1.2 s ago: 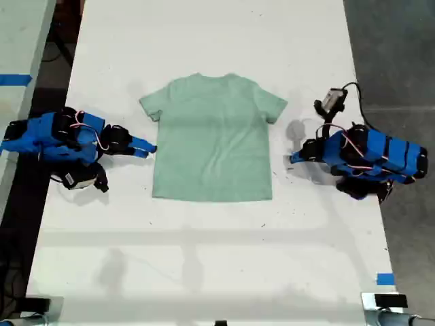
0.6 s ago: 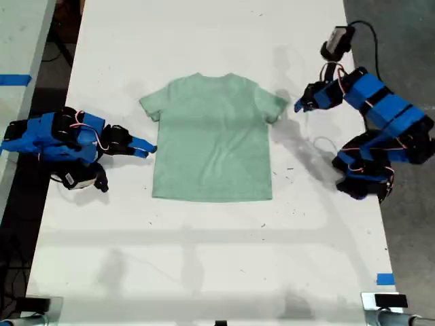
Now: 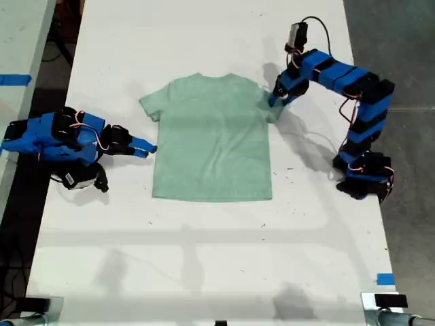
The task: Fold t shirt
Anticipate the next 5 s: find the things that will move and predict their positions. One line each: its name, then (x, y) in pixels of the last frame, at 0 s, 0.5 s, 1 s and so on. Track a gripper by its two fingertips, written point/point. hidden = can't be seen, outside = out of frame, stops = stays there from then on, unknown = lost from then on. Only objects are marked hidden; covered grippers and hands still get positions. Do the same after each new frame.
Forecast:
robot's right gripper: (283, 98)/(292, 99) (284, 99)/(287, 100) (256, 83)/(258, 83) (215, 112)/(223, 110) (265, 95)/(265, 95) (286, 144)/(287, 144) (296, 149)/(297, 150) stops

